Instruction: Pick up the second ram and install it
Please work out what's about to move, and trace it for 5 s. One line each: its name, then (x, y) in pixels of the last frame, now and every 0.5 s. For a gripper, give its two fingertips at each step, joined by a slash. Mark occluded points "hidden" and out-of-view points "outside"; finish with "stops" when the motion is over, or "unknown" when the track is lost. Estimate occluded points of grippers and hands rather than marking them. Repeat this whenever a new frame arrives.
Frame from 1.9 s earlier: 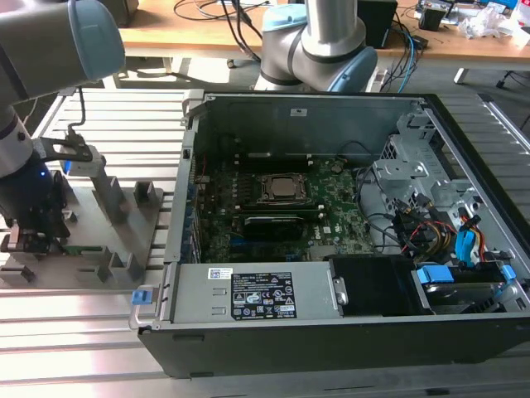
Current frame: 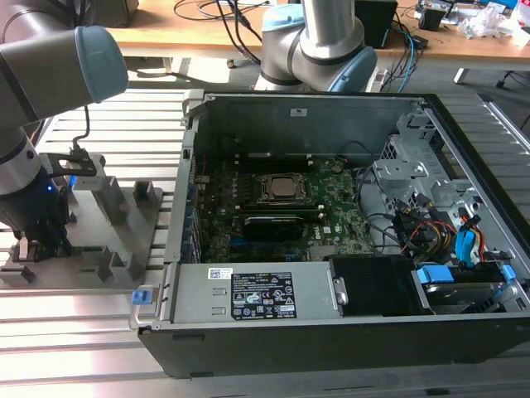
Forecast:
green RAM stick: (60, 250) (59, 249) (58, 248) (57, 247) (56, 246) (54, 243) (51, 239) (48, 235) (45, 231) (43, 227) (39, 223)
gripper: (74, 262)/(73, 264) (74, 262)/(73, 265) (74, 262)/(73, 265) (73, 262)/(73, 264) (71, 258)/(70, 261) (69, 256)/(68, 258) (65, 251)/(65, 254) (63, 248)/(62, 251) (61, 246)/(61, 249) (58, 243)/(58, 245) (56, 239)/(55, 242)

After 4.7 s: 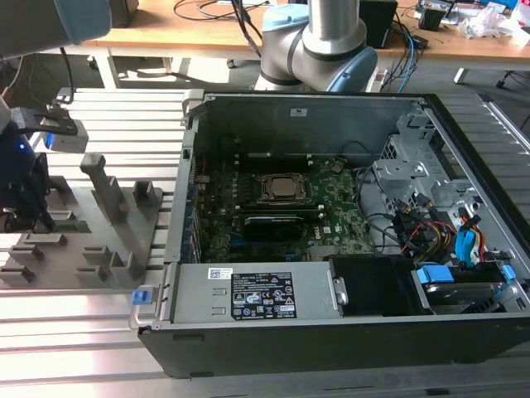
green RAM stick: (41, 226) (38, 221) (35, 217) (31, 212) (27, 207) (22, 201) (18, 195) (13, 189) (8, 183) (3, 175) (0, 165)
gripper: (57, 241)/(56, 243) (55, 238)/(54, 240) (52, 234)/(51, 237) (49, 230)/(48, 233) (46, 226)/(45, 229) (42, 221)/(41, 224) (39, 217)/(38, 220) (34, 211)/(33, 214) (28, 204)/(27, 207) (22, 196)/(21, 199) (17, 190)/(16, 192)

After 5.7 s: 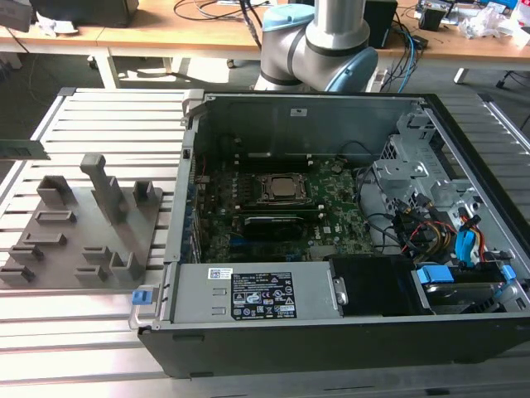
green RAM stick: (0, 149) (10, 149) (20, 148) (30, 147) (39, 147) (57, 147) (74, 147) (90, 147) (116, 147) (141, 147) (163, 146)
gripper: (10, 176)/(9, 178) (7, 172)/(6, 175) (19, 172)/(18, 175) (43, 171)/(43, 174) (59, 171)/(58, 174) (76, 171)/(75, 173) (93, 170)/(93, 173) (107, 170)/(106, 173) (127, 169)/(126, 172) (149, 169)/(149, 171) (173, 167)/(173, 170)

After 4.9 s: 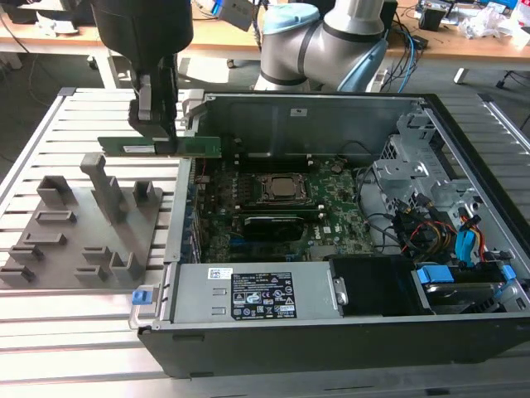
green RAM stick: (160, 147) (175, 145) (196, 144) (228, 144) (252, 146) (274, 147) (292, 149) (303, 155) (310, 154) stops
gripper: (168, 167)/(168, 170) (189, 165)/(189, 168) (198, 163)/(198, 166) (232, 162)/(232, 164) (254, 163)/(254, 165) (273, 163)/(273, 165) (292, 160)/(293, 162) (298, 163)/(299, 166) (314, 163)/(315, 166) stops

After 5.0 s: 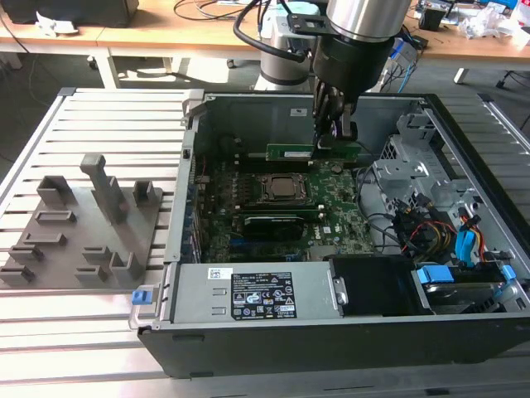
green RAM stick: (313, 153) (313, 154) (311, 158) (311, 161) (310, 164) (310, 166) (309, 168) (308, 171) (307, 173) (307, 176) (305, 177)
gripper: (314, 163)/(315, 165) (314, 163)/(315, 165) (314, 167)/(314, 169) (313, 170)/(313, 172) (312, 173)/(313, 175) (312, 176)/(312, 178) (312, 177)/(312, 180) (311, 179)/(312, 181) (311, 182)/(311, 184) (310, 185)/(310, 187) (309, 187)/(310, 189)

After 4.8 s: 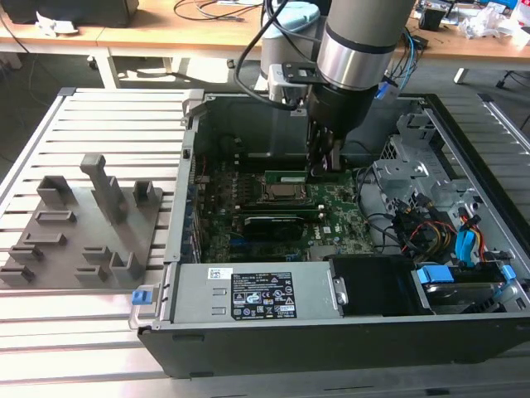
green RAM stick: (306, 177) (304, 177) (299, 180) (290, 185) (288, 189) (286, 192) (284, 196) (282, 200) stops
gripper: (310, 186)/(310, 188) (309, 186)/(309, 188) (301, 183)/(301, 185) (294, 192)/(294, 194) (286, 198)/(286, 200) (285, 204)/(285, 206) (284, 206)/(285, 208) stops

